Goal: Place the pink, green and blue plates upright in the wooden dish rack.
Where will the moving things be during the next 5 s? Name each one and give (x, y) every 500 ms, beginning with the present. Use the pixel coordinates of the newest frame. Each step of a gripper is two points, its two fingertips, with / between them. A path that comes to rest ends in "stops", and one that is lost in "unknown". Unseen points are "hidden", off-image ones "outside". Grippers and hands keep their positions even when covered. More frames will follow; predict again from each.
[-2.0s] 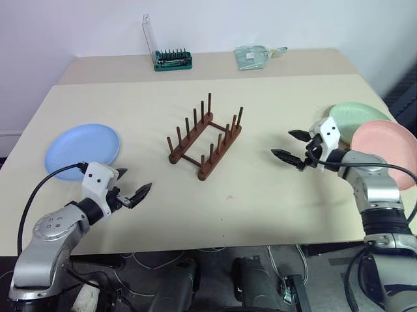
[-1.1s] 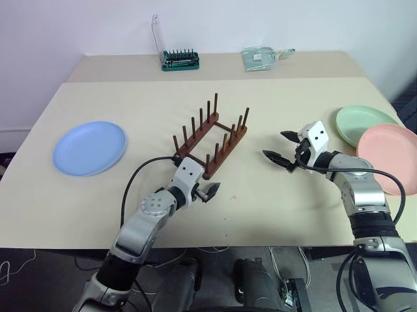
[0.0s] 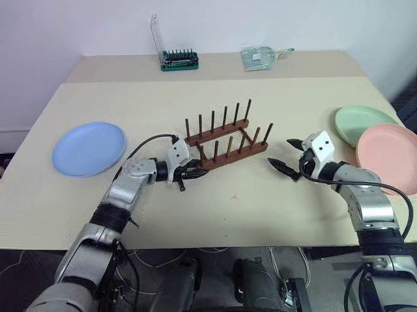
wooden dish rack: (227, 138) (243, 138) (243, 138) (242, 129) (240, 125) (243, 123) (243, 123) (239, 123) (242, 123) stops
pink plate: (393, 159) (389, 157) (389, 157) (383, 155) (383, 155) (387, 156) (384, 149) (376, 77) (290, 57) (275, 60) (280, 82)
green plate: (368, 128) (364, 126) (364, 126) (358, 126) (358, 126) (362, 126) (364, 123) (360, 126) (365, 127) stops
left gripper: (201, 161)/(208, 171) (214, 154)/(222, 175) (205, 174)/(207, 178) (212, 150)/(214, 152) (199, 144)/(202, 147) (248, 182)/(249, 187) (243, 184)/(245, 188) (242, 181)/(244, 185) (227, 169)/(229, 172) stops
right gripper: (286, 140)/(267, 158) (293, 144)/(272, 161) (281, 163)/(279, 166) (268, 149)/(266, 151) (274, 140)/(272, 143) (362, 146)/(347, 157) (360, 158)/(357, 162) (349, 107)/(344, 111) (296, 55)/(293, 57) (285, 57)/(281, 59) (299, 55)/(296, 56)

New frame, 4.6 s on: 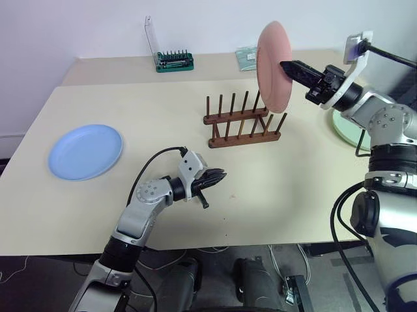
pink plate: (274, 67) (282, 86) (286, 100) (282, 99) (284, 99) (282, 97) (278, 94) (274, 94) (273, 93) (274, 93) (280, 95)
green plate: (366, 128) (367, 128) (367, 127) (362, 125) (365, 126) (367, 127) (365, 125) (362, 122) (370, 79) (357, 46) (264, 48)
right gripper: (283, 62)/(280, 63) (303, 53)/(300, 54) (324, 51)/(316, 53) (337, 79)/(315, 87) (316, 97)/(298, 112) (302, 97)/(283, 113) (317, 106)/(296, 122) (337, 127)/(324, 136) (345, 96)/(337, 103) (339, 69)/(334, 72) (272, 56)/(267, 58)

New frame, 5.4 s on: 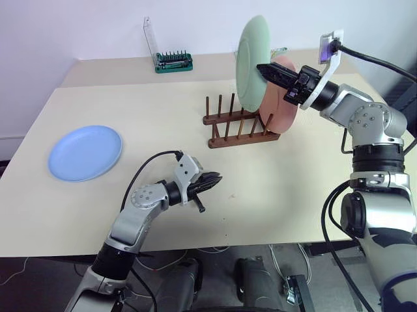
wooden dish rack: (242, 123) (242, 123) (243, 123) (243, 123) (244, 123) (242, 123) (238, 123) (236, 123) (231, 123) (238, 123) (232, 122)
pink plate: (279, 94) (291, 96) (293, 96) (295, 97) (295, 97) (293, 96) (289, 95) (287, 95) (281, 94) (289, 96) (281, 94)
green plate: (253, 64) (251, 87) (251, 98) (252, 99) (252, 99) (250, 99) (246, 98) (245, 98) (239, 97) (246, 98) (239, 97)
blue plate: (85, 153) (85, 153) (85, 153) (86, 151) (85, 151) (126, 102) (168, 50) (174, 53) (179, 52) (200, 26) (205, 70)
left gripper: (220, 174)/(222, 177) (220, 173)/(222, 176) (188, 169)/(190, 175) (106, 161)/(108, 172) (79, 163)/(80, 168) (103, 120)/(104, 124) (120, 51)/(123, 57) (97, 23)/(101, 31) (0, 0)/(13, 0) (132, 144)/(161, 151) (184, 153)/(204, 167)
right gripper: (260, 64)/(256, 66) (266, 66)/(257, 71) (260, 57)/(246, 75) (220, 78)/(212, 111) (206, 90)/(199, 128) (199, 89)/(193, 128) (183, 90)/(182, 124) (183, 99)/(183, 117) (181, 103)/(184, 109) (202, 16)/(197, 19) (207, 44)/(202, 46)

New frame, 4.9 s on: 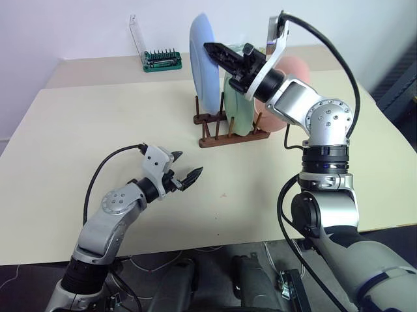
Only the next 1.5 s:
blue plate: (205, 64) (208, 95) (212, 101) (209, 101)
left gripper: (183, 152)/(203, 167) (186, 154)/(207, 169) (191, 155)/(211, 171) (197, 155)/(216, 172)
right gripper: (207, 43)/(203, 45) (206, 50)/(199, 51) (281, 22)/(276, 26) (299, 74)/(297, 78)

